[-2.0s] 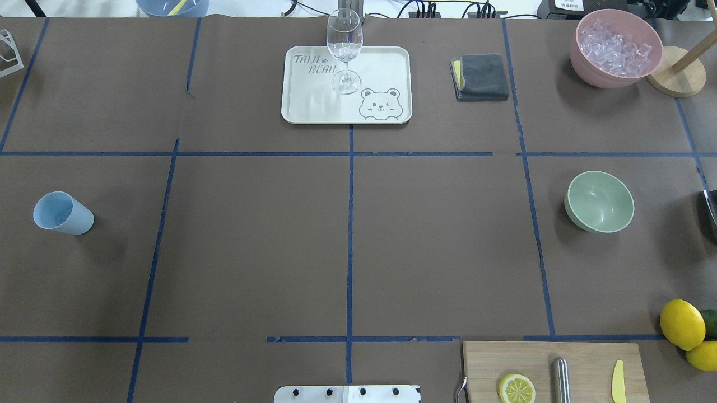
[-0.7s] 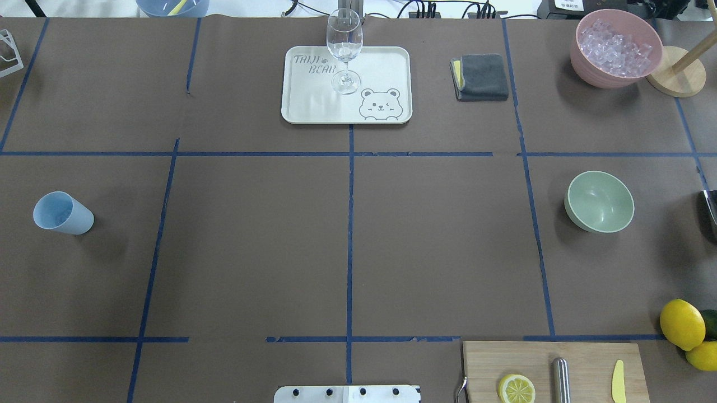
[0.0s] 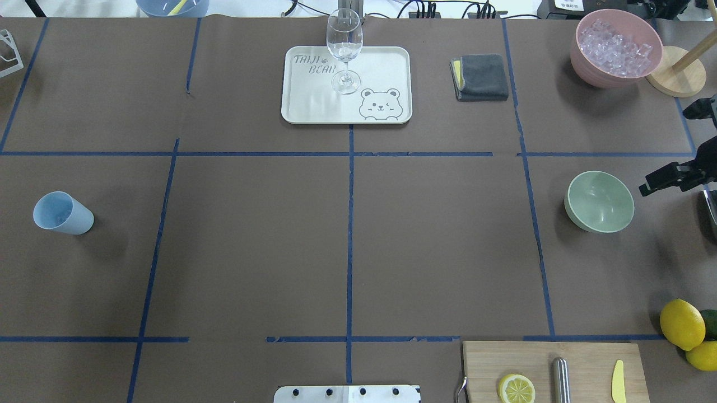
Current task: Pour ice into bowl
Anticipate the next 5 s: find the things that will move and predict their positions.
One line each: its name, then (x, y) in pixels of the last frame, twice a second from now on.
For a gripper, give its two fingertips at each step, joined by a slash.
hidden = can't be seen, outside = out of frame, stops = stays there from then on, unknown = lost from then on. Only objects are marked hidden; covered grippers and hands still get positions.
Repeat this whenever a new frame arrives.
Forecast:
green bowl: (599, 201) (599, 201) (598, 200) (583, 190) (476, 198) (381, 206) (299, 213) (295, 219) stops
robot's left gripper: outside outside outside outside outside outside outside outside outside (14, 196)/(55, 203) (14, 226)/(58, 228)
robot's right gripper: (638, 193)/(676, 189) (615, 200)/(649, 197) (619, 200)/(628, 200) (606, 192)/(608, 192) (513, 202)/(515, 202) (373, 223)/(375, 224) (330, 229)/(332, 230) (327, 232)/(329, 232) (320, 214)/(345, 226) (357, 192)/(396, 213) (363, 188)/(403, 210)

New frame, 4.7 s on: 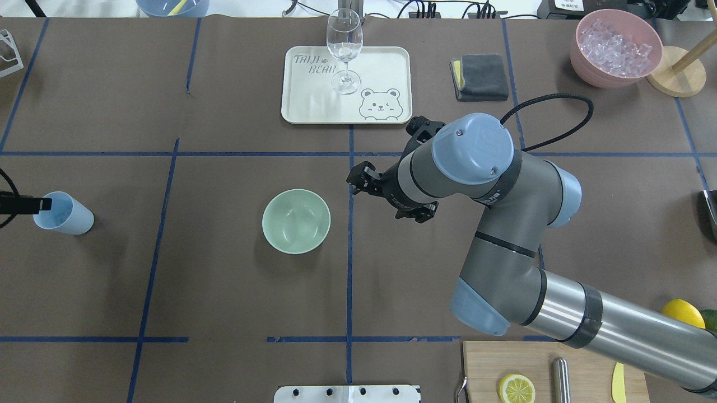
light blue cup: (63, 213) (63, 213) (63, 213) (63, 213) (63, 213) (63, 213) (64, 212) (63, 211) (71, 203) (79, 194) (104, 182)
robot's left gripper: (19, 211)/(60, 216) (18, 239)/(62, 238) (23, 256)/(66, 254) (40, 248)/(82, 246) (56, 247)/(96, 245) (46, 235)/(89, 234) (54, 221)/(96, 220) (52, 213)/(95, 211) (60, 210)/(100, 207) (74, 196)/(104, 197) (119, 171)/(150, 180)
robot's right gripper: (361, 190)/(401, 212) (364, 188)/(403, 210) (369, 183)/(408, 206) (386, 159)/(426, 184) (443, 146)/(485, 169) (448, 146)/(490, 168) (450, 145)/(492, 166) (451, 144)/(493, 165) (453, 140)/(494, 162) stops

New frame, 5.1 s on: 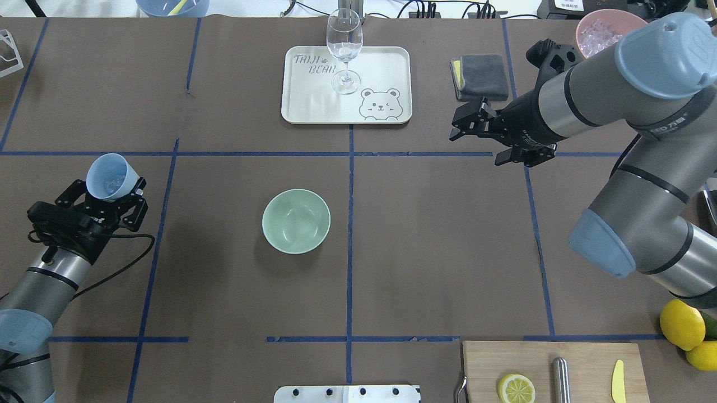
light blue cup: (113, 179) (171, 181) (218, 191) (257, 206) (265, 206) (268, 206) (267, 207) (267, 207) (259, 207) (237, 213) (186, 215)
small batch of ice cubes: (117, 186) (170, 187) (215, 195) (256, 208) hidden hidden hidden (298, 228) stops
robot's left gripper: (127, 167)/(158, 178) (167, 161)/(199, 178) (220, 173)/(243, 195) (248, 185)/(259, 209) (264, 188)/(263, 212) (273, 186)/(263, 209) (273, 192)/(259, 213) (268, 186)/(260, 209) (245, 193)/(256, 216) (216, 208)/(243, 223) (173, 214)/(205, 222)
robot's right gripper: (455, 137)/(496, 159) (469, 130)/(510, 153) (476, 126)/(517, 150) (484, 125)/(525, 148) (487, 125)/(528, 147) (488, 125)/(529, 148) (494, 128)/(535, 151) stops

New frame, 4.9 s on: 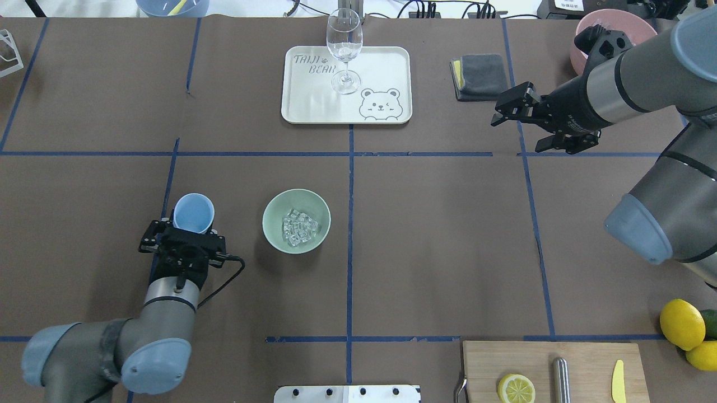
light blue cup: (194, 215) (126, 215) (82, 209) (61, 207) (55, 207) (55, 205) (54, 203) (52, 204) stops
robot's left gripper: (180, 213)/(211, 222) (123, 212)/(156, 218) (84, 206)/(117, 210) (66, 204)/(97, 207) (59, 205)/(91, 207) (63, 203)/(93, 203) (60, 202)/(90, 202) (58, 203)/(88, 202) (57, 203)/(87, 203) (46, 206)/(88, 206) (45, 204)/(87, 204)

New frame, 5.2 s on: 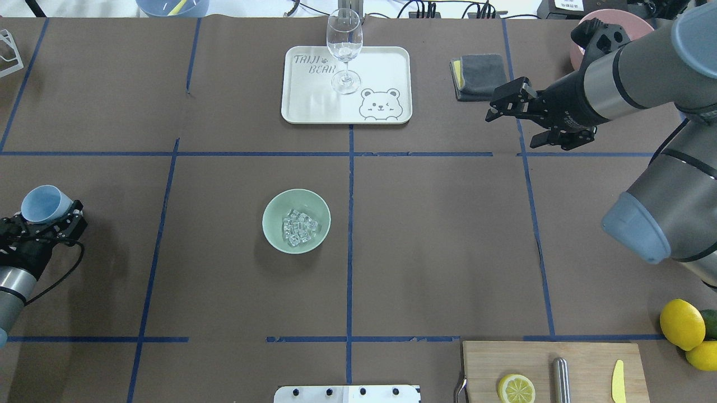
robot's left gripper: (43, 205)/(85, 204) (44, 206)/(86, 206) (44, 207)/(86, 207) (45, 211)/(87, 211) (44, 220)/(86, 222) (37, 232)/(78, 235) (32, 249)/(72, 254) (15, 272)/(53, 285) outside/(18, 289) outside outside
robot's right gripper: (489, 118)/(530, 142) (489, 118)/(531, 141) (491, 117)/(533, 141) (491, 116)/(533, 141) (491, 116)/(533, 141) (491, 116)/(533, 141) (492, 117)/(534, 141) (492, 119)/(535, 143) (476, 140)/(519, 161) (442, 160)/(485, 178) (403, 174)/(447, 189)

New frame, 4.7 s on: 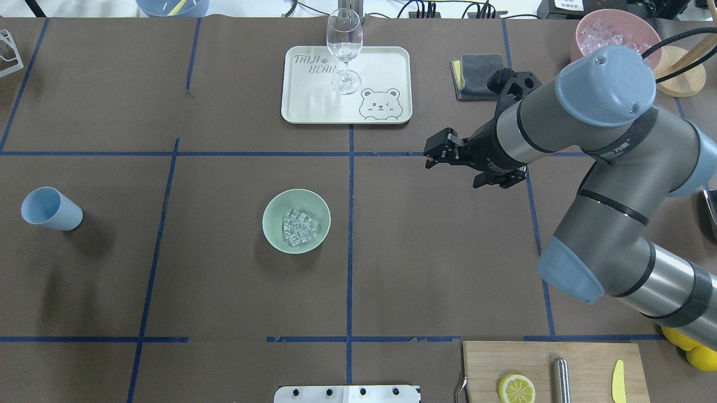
green bowl: (296, 222) (296, 222) (296, 222) (296, 222) (296, 222) (299, 215) (353, 202) (438, 194) (561, 207) (600, 220) (593, 217)
small batch of ice cubes: (299, 228) (299, 228) (299, 228) (299, 228) (299, 228) (301, 222) (350, 211) (429, 205) (549, 217) (588, 229) (581, 226)
robot's right gripper: (431, 164)/(475, 182) (389, 179)/(433, 193) (336, 207)/(379, 218) (312, 220)/(352, 229) (319, 226)/(346, 232) (331, 228)/(333, 228) (368, 210)/(369, 210) (478, 199)/(480, 200) (594, 205)/(596, 205) (629, 218)/(631, 218) (621, 218)/(623, 218)

